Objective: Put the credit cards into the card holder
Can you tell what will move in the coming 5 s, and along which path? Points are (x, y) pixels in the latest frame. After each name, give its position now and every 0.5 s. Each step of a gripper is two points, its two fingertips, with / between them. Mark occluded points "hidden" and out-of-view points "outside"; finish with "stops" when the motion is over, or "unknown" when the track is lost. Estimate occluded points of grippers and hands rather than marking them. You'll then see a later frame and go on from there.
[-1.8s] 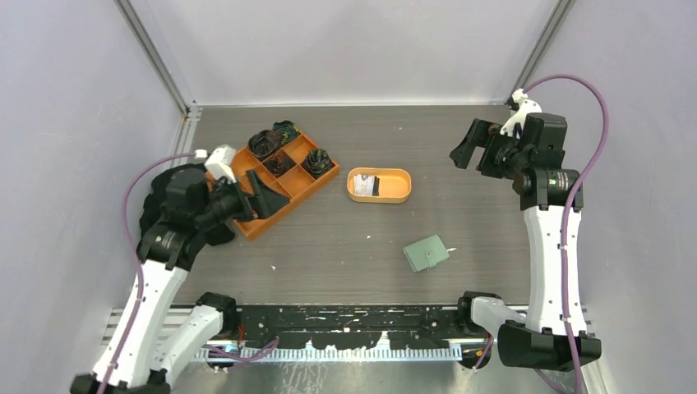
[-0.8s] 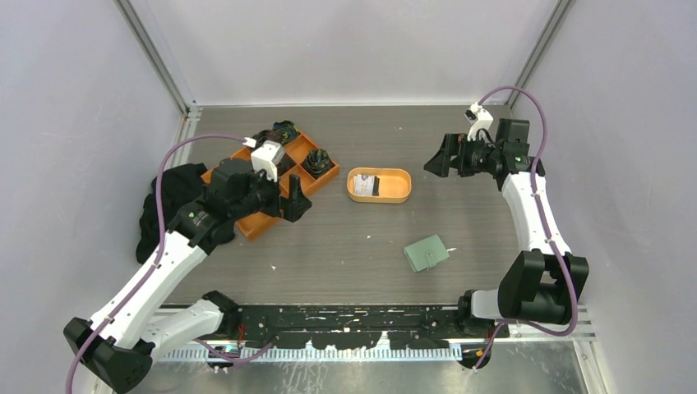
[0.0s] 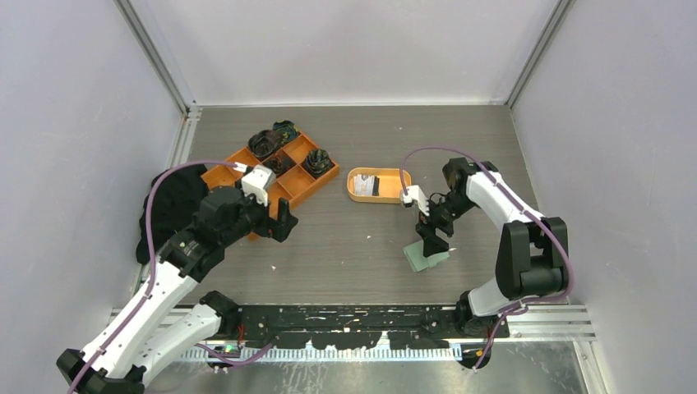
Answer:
green card holder: (426, 254) (426, 254) (427, 255) (411, 250) (397, 247) (391, 247) (389, 247) (380, 245) (372, 243) (369, 246) (360, 238)
robot's left gripper: (270, 206)/(298, 219) (273, 208)/(299, 220) (274, 208)/(300, 221) (278, 209)/(303, 223) (328, 242)/(345, 248) (360, 239)/(373, 242) (379, 248)/(380, 248) (363, 244)/(365, 244) (365, 245)/(367, 245) (365, 246)/(367, 246) (355, 240)/(357, 239)
robot's right gripper: (424, 255)/(423, 233) (416, 257)/(413, 236) (415, 258)/(412, 245) (407, 251)/(407, 250) (388, 227)/(388, 227) (383, 234)/(383, 233) (381, 235)/(381, 233) (389, 259)/(384, 240) (382, 252)/(380, 236) (375, 250)/(374, 243) (371, 256)/(371, 256)

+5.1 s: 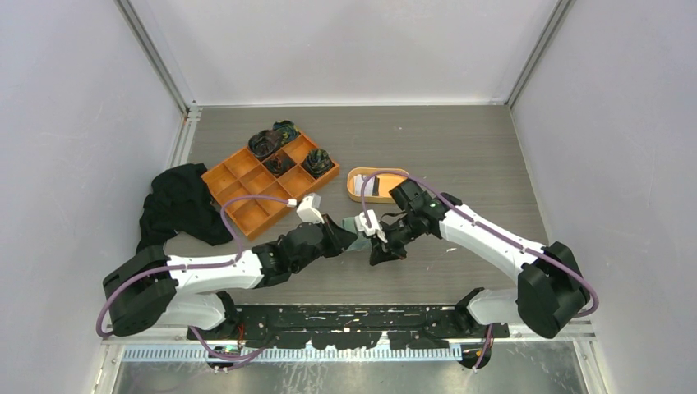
green card holder: (357, 234) (355, 233) (355, 236) (357, 237) (357, 236) (361, 242) (365, 248) (365, 248) (367, 249) (366, 251) (368, 255)
robot's left gripper: (353, 236)/(355, 235) (350, 234)/(351, 233) (349, 238)/(350, 237) (356, 240)/(357, 238) (356, 237)/(356, 236) (352, 247)/(358, 234) (339, 248)/(355, 248) (322, 242)/(338, 259) (349, 230)/(360, 253) (358, 240)/(358, 241) (359, 244)/(360, 245)
robot's right gripper: (370, 262)/(370, 262) (379, 258)/(375, 242) (382, 255)/(381, 225) (377, 245)/(377, 225) (378, 236)/(378, 236) (380, 234)/(380, 234) (384, 233)/(384, 233) (383, 236)/(383, 236) (384, 237)/(384, 237) (385, 239)/(388, 222) (382, 267)/(377, 246)

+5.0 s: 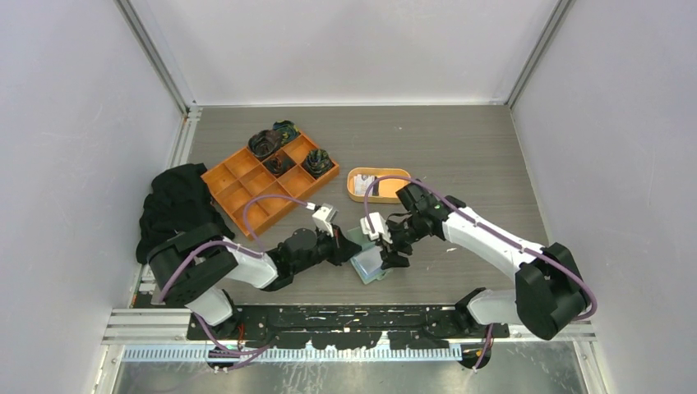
robot's left gripper: (359, 245)/(360, 245) (360, 244)/(360, 244) (362, 245)/(363, 245) (362, 247)/(363, 247) (363, 246)/(364, 246) (364, 247)/(365, 247) (362, 250)/(364, 249) (361, 250)/(365, 249) (351, 244)/(362, 242) (352, 250)/(358, 249) (343, 256)/(343, 256)
robot's right gripper: (381, 267)/(376, 245) (382, 275)/(372, 245) (380, 271)/(371, 241) (380, 271)/(371, 241) (379, 262)/(374, 239) (378, 252)/(378, 230) (376, 244)/(380, 222) (374, 239)/(375, 234) (372, 237)/(372, 236) (370, 236)/(371, 234) (376, 219)/(380, 214)

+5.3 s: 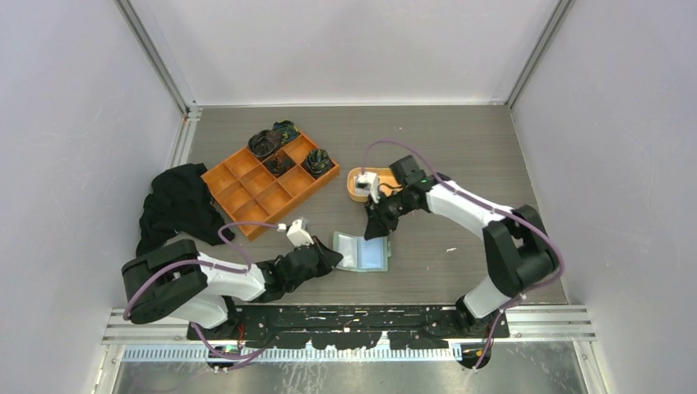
robot's left gripper: (340, 255)/(341, 255) (340, 252)/(342, 251) (334, 250)/(347, 246) (327, 246)/(340, 247) (352, 254)/(356, 256) (340, 252)/(341, 252) (337, 250)/(338, 250) (335, 253)/(336, 253) (316, 212)/(333, 209) (338, 207)/(353, 204) (335, 208)/(350, 205)
robot's right gripper: (365, 237)/(367, 233) (375, 244)/(376, 241) (374, 236)/(377, 231) (367, 236)/(369, 233) (346, 247)/(348, 246) (356, 227)/(359, 226) (369, 174)/(388, 172) (368, 184)/(383, 188) (360, 182)/(374, 186) (352, 180)/(361, 186) (359, 181)/(369, 186)

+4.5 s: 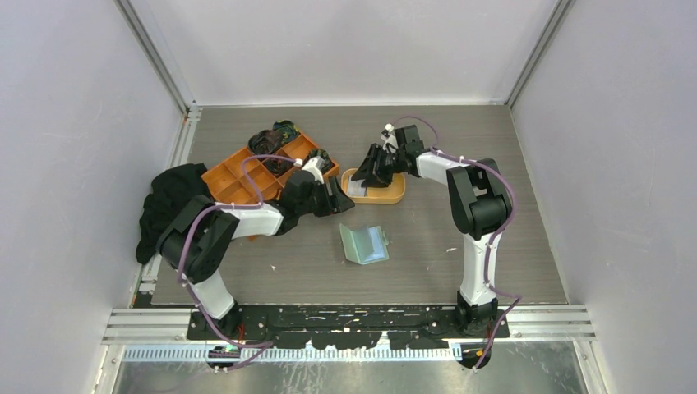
robot's left gripper: (339, 206)/(353, 203) (334, 207)/(350, 204) (344, 193)/(351, 192) (345, 189)/(346, 188) (344, 189)/(345, 189) (344, 190)/(344, 189) (345, 190)/(346, 190) (346, 192)/(347, 192) (346, 193)/(347, 192) (345, 189)/(346, 189) (327, 199)/(333, 198)

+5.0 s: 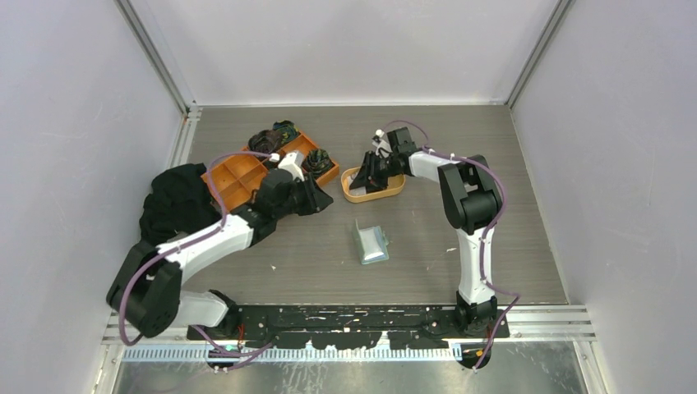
orange credit card with black stripe: (366, 183) (368, 183) (373, 180) (382, 170) (376, 172) (369, 176) (361, 182) (353, 185) (349, 187) (341, 196) (326, 233)
robot's left gripper: (325, 200)/(332, 199) (312, 219)/(322, 218) (313, 221)/(322, 220) (314, 223)/(328, 219) (329, 217)/(337, 217) (354, 192)/(360, 198) (355, 188)/(356, 188) (348, 188)/(349, 189) (351, 187)/(351, 188) (344, 195)/(344, 195) (326, 233)/(327, 233)
robot's right gripper: (351, 188)/(356, 191) (359, 186)/(363, 188) (368, 180)/(370, 181) (381, 175)/(381, 175) (382, 172)/(382, 172) (365, 187)/(365, 187) (361, 194)/(361, 194) (362, 209)/(362, 209) (356, 211)/(356, 211) (364, 218)/(364, 206) (388, 239)/(388, 238)

